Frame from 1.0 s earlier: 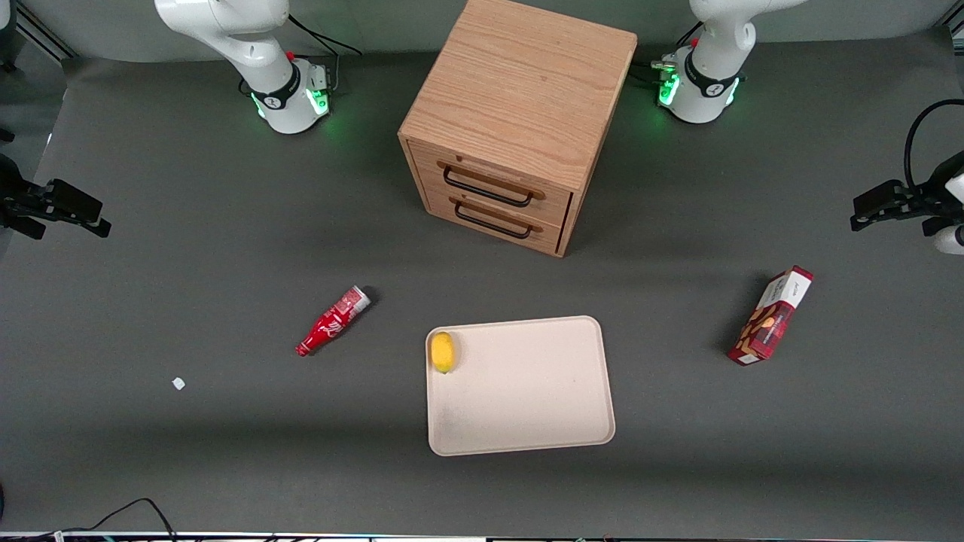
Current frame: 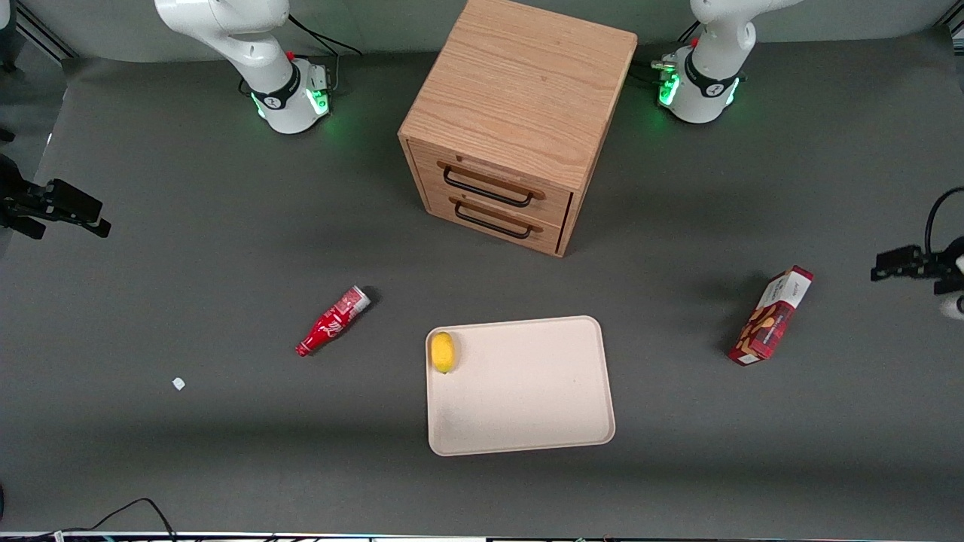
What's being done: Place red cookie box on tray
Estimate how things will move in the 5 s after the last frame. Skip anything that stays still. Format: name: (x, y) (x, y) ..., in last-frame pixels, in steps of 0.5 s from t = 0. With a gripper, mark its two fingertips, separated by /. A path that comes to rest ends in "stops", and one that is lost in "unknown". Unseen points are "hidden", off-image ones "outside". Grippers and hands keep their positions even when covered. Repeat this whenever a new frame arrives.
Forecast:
red cookie box: (771, 316) (771, 316) (771, 316) (771, 316) (770, 316) (772, 318) (784, 322) (728, 335) (644, 355) (614, 364) (602, 368)
gripper: (874, 277)/(932, 290) (825, 307)/(873, 322) (778, 312)/(822, 329) (752, 306)/(793, 322) (763, 313)/(777, 319) (772, 315)/(780, 319) (799, 319)/(809, 322) (731, 335)/(740, 337) (633, 356)/(642, 355) (596, 366)/(604, 365) (595, 368)/(603, 368)

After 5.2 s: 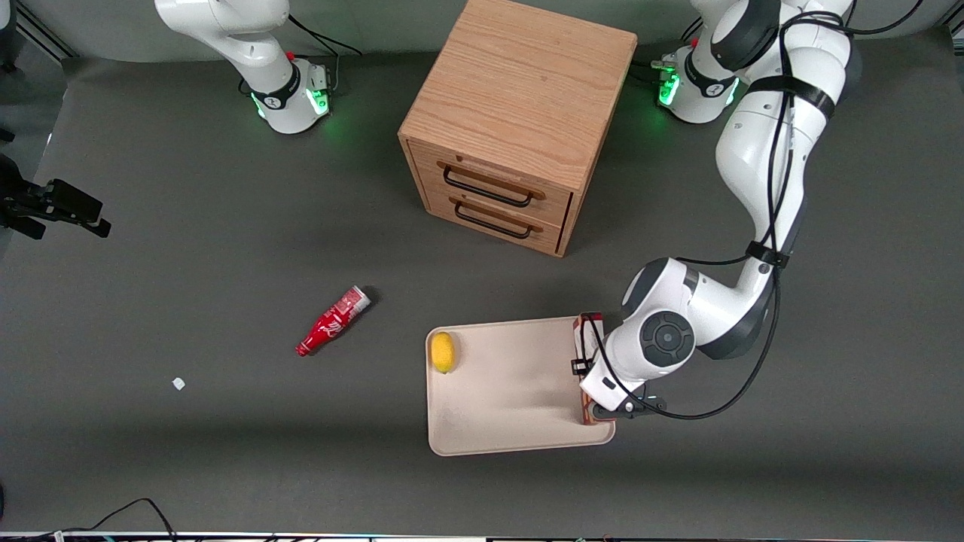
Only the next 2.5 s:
gripper: (591, 370)/(599, 369) (592, 373)/(604, 372) (580, 382)/(625, 378) (688, 366)/(739, 359) (803, 278)/(863, 274) (838, 227)/(902, 221)

